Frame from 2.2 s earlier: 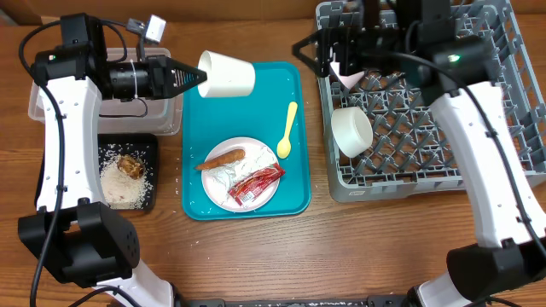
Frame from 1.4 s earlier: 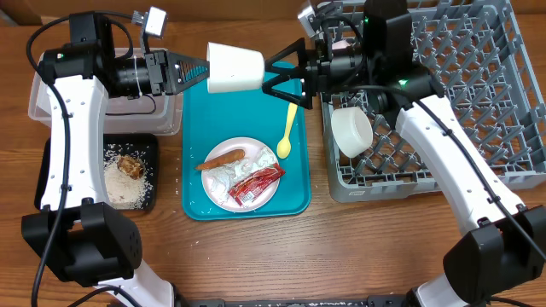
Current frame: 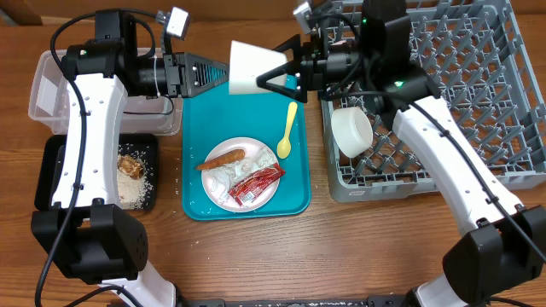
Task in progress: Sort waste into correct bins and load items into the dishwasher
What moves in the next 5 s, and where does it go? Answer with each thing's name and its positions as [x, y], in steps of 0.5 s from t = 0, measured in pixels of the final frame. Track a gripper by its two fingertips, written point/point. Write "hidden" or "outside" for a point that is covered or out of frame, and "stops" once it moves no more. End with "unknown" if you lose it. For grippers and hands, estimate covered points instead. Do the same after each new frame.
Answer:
white cup: [257, 68] [321, 58] [376, 89] [407, 124] [406, 131] [405, 138] stops
red wrapper: [256, 183] [256, 183] [256, 183] [256, 183] [256, 183] [256, 183] [256, 183] [256, 183] [256, 183] [254, 182] [252, 161]
crumpled white napkin: [241, 172] [241, 172] [241, 172] [241, 172] [241, 172] [241, 172] [241, 172] [241, 172] [241, 172] [241, 172] [244, 160]
robot's left gripper: [236, 70]/[234, 70] [231, 76]/[236, 77] [218, 83]/[236, 85] [218, 83]/[237, 86] [218, 85]/[237, 88] [219, 90]/[239, 92] [221, 117]/[240, 118] [234, 154]/[261, 164] [229, 169]/[260, 181] [234, 174]/[259, 184] [250, 180]/[250, 180]
robot's right gripper: [260, 80]/[261, 63] [328, 63]/[335, 59] [383, 100]/[409, 100] [400, 133]/[429, 138] [403, 130]/[431, 136] [391, 130]/[432, 139] [382, 115]/[425, 125] [386, 108]/[432, 118] stops

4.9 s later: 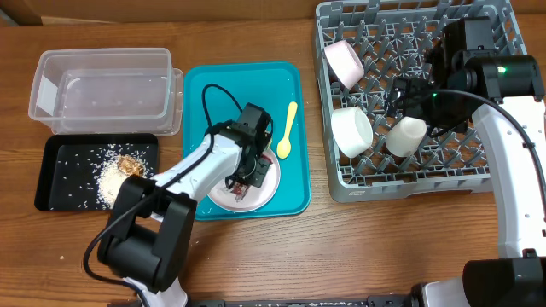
red wrapper: [252, 177] [253, 96] [139, 67] [140, 98] hidden hidden hidden [140, 98] stops
crumpled white napkin: [244, 173] [243, 109] [137, 81] [137, 96] stops
carrot: hidden [222, 159] [222, 159] [222, 159] [222, 160] [222, 160] [223, 161] [225, 162] [230, 164] stops
robot's left gripper: [248, 176]/[249, 176] [254, 104]/[254, 104] [131, 70]/[150, 64] [128, 79]/[164, 68] [182, 105]/[223, 110] [201, 136]/[236, 152] [210, 145]/[237, 163] [221, 153]/[242, 171] [219, 143]/[238, 161] [230, 156]/[247, 174] [236, 165]/[241, 170]

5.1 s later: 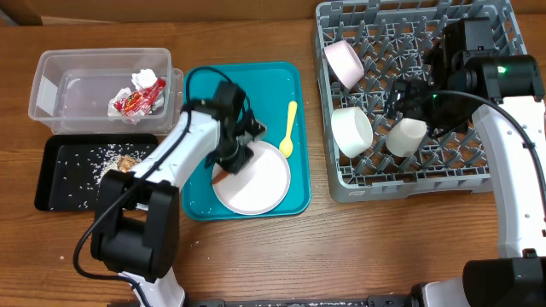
carrot: [231, 168] [195, 133] [131, 144] [90, 179] [93, 181] hidden hidden hidden hidden hidden hidden
pale pink plate: [251, 177] [251, 177] [251, 177] [251, 177] [251, 177] [251, 177] [251, 177] [251, 177] [252, 178] [260, 159] [277, 95]
teal tray: [246, 141] [246, 141] [246, 141] [246, 141] [246, 141] [246, 141] [246, 141] [246, 141] [247, 145] [251, 154] [251, 154]
robot's left gripper: [234, 162]/[240, 167] [196, 124]/[204, 127] [85, 142]/[92, 138] [80, 174]/[90, 165] [83, 174]/[97, 160] [135, 104]/[153, 98] [163, 98]/[188, 95] [166, 99]/[192, 96] [163, 100]/[195, 96] stops
robot's right gripper: [386, 110]/[432, 118] [386, 110]/[432, 119] [386, 109]/[432, 116] [386, 107]/[432, 115] [386, 109]/[432, 116] [361, 105]/[403, 111] [289, 143]/[323, 137] [279, 172]/[297, 165] [290, 177]/[291, 176] [293, 145]/[293, 144] [388, 49]/[388, 49]

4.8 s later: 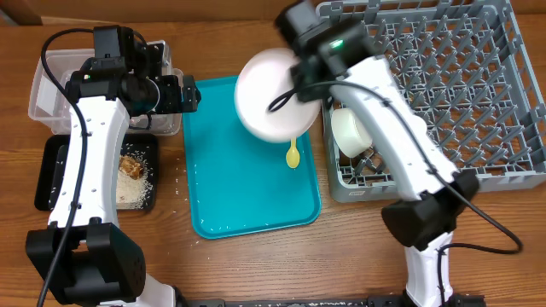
pale pink plate: [277, 95] hidden [420, 34] [401, 44] [393, 57] stops
yellow spoon: [293, 140] [293, 140] [293, 140] [293, 140] [293, 140] [293, 140] [293, 140] [293, 140] [290, 141] [287, 140] [328, 121]
robot's right gripper: [327, 81]/[327, 81] [457, 19]/[457, 19] [438, 50]/[438, 50] [424, 56]/[425, 56] [395, 63]/[415, 67] [320, 86]/[346, 87] [285, 132]/[304, 132] [286, 141]/[299, 142] [288, 144]/[289, 144] [285, 142]/[285, 142] [291, 103]/[291, 103]

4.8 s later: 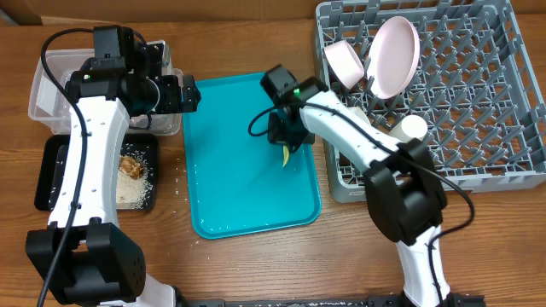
yellow spoon: [288, 138] [388, 94] [438, 120] [417, 154] [418, 158] stops
robot's right gripper: [286, 139]/[286, 139] [379, 68]/[379, 68] [440, 116]/[440, 116] [425, 138]/[426, 146] [418, 130]/[425, 149] [425, 108]/[468, 140] [453, 143]/[505, 170] [445, 142]/[496, 153] [404, 170]/[445, 173] stops

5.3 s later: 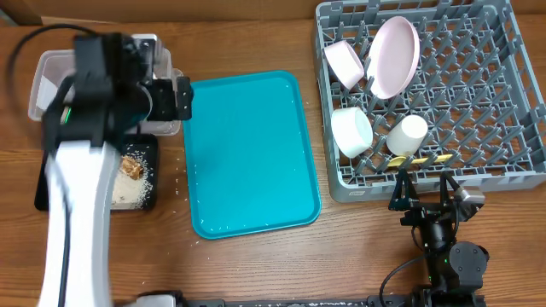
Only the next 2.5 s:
robot's left gripper: [139, 89]/[188, 90] [133, 142]/[188, 151] [155, 174]/[202, 182] stops

